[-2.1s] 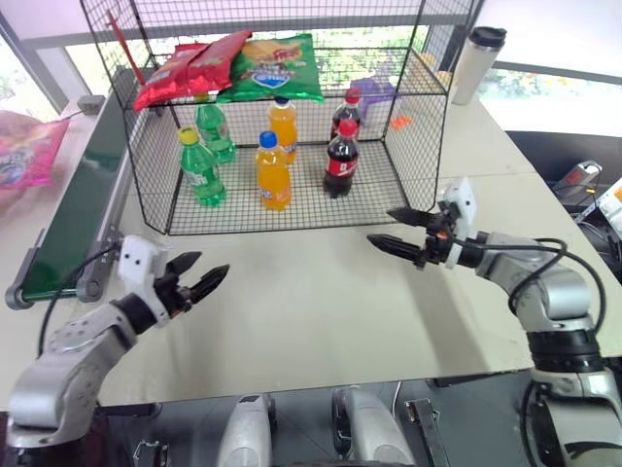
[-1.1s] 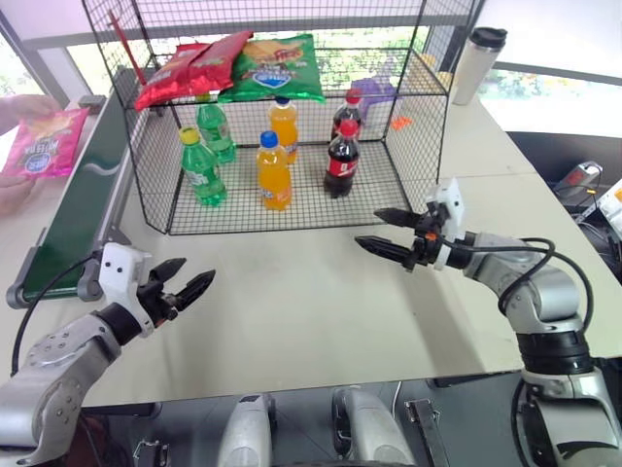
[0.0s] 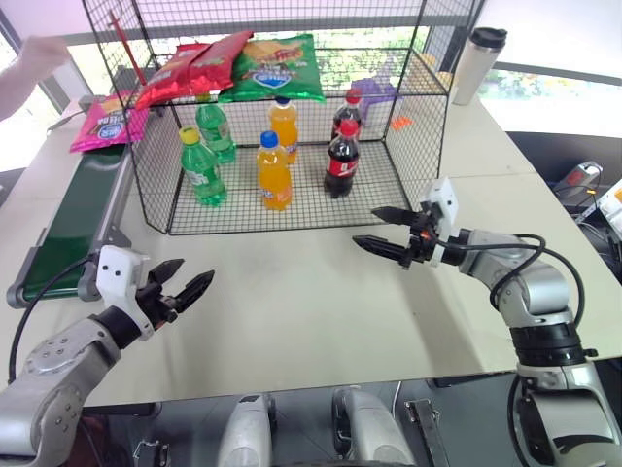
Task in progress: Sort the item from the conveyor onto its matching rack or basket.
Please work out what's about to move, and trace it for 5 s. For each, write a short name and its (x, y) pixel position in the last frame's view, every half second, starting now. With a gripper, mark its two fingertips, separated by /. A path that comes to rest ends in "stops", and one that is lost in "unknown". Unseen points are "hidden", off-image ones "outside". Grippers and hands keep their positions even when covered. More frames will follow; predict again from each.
pink chip bag: (112, 121) (91, 152) (84, 186) (72, 215) (63, 238) (63, 238) (63, 236) (68, 226) (67, 222) (66, 205) (51, 172)
left gripper: (184, 259)/(215, 270) (60, 236)/(107, 263) (0, 311)/(9, 329) (5, 304)/(23, 325) (13, 291)/(48, 318) (35, 267)/(65, 292) (39, 253)/(66, 279) (48, 233)/(58, 248) (68, 240)/(71, 245) (56, 218)/(61, 223) (15, 185)/(21, 193)
right gripper: (370, 211)/(352, 238) (363, 177)/(351, 205) (306, 191)/(302, 230) (298, 202)/(293, 245) (304, 205)/(297, 245) (305, 208)/(296, 247) (305, 208)/(296, 247) (307, 208)/(296, 247) (310, 204)/(297, 244) (309, 203)/(296, 241) (308, 195)/(295, 230)

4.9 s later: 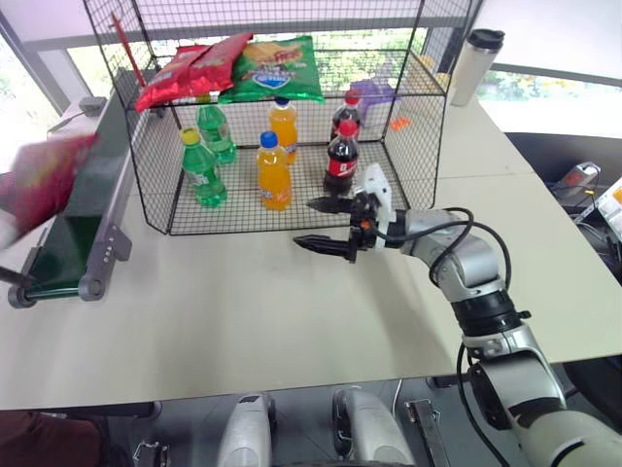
pink chip bag: (43, 183) (83, 128) (126, 97) (158, 100) (202, 105) (281, 106) (389, 70) (377, 60) (387, 63) (379, 61) (369, 66)
left gripper: (15, 185)/(21, 193) outside outside (75, 30)/(83, 33) (91, 45)/(100, 49) (87, 59)/(100, 68) (102, 81)/(118, 93) (130, 100)/(146, 110) (135, 117)/(150, 125) (141, 124)/(157, 132) (144, 132)/(161, 139)
right gripper: (306, 203)/(293, 239) (315, 162)/(304, 190) (303, 137)/(295, 162) (264, 134)/(255, 149) (267, 121)/(260, 124) (332, 103)/(326, 106) (437, 35)/(431, 37) (397, 50)/(394, 56) (385, 60)/(384, 68) (370, 55)/(370, 66) (373, 53)/(348, 89)

